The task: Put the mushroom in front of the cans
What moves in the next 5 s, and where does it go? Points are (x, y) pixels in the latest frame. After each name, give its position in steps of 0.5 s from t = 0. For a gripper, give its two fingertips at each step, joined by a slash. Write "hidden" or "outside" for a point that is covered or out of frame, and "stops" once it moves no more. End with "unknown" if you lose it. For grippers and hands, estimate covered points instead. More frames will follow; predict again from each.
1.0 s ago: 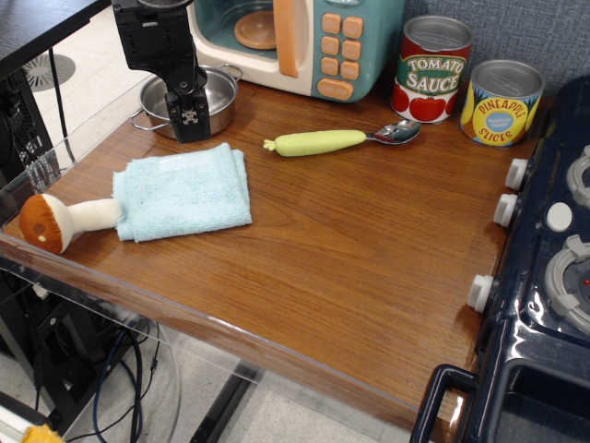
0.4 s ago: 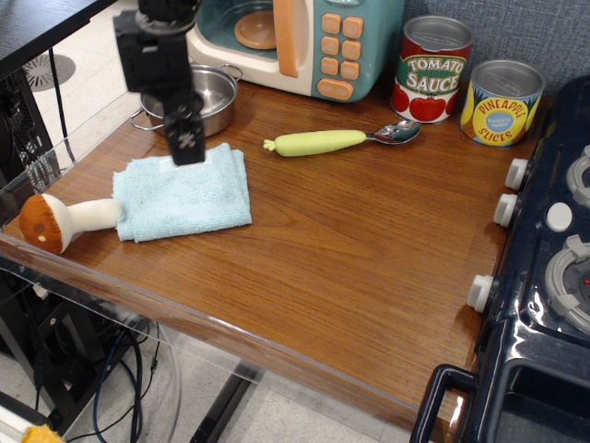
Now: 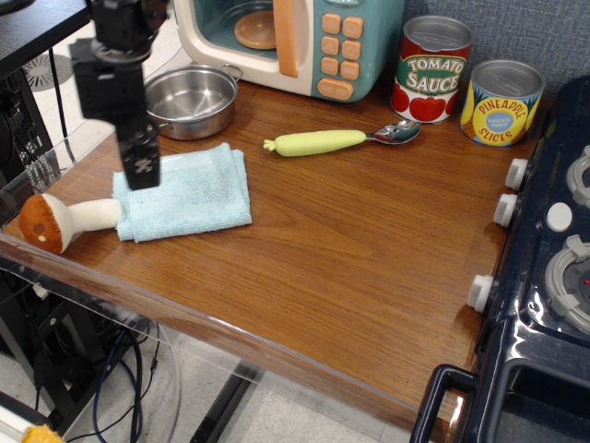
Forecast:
plush mushroom with brown cap: (66, 221) (65, 221) (61, 220) (52, 203) (99, 165) (231, 110) (348, 118) (403, 149) (410, 154) (408, 162) (407, 166)
black robot gripper: (144, 186)/(125, 149) (103, 217)/(85, 179) (81, 238)/(69, 209) (67, 221)/(61, 202) (112, 183)/(106, 164) (241, 130)/(235, 112) (362, 138)/(357, 120) (420, 168)/(417, 150) (425, 175)/(423, 158) (419, 174)/(414, 148) (413, 151)/(399, 111)

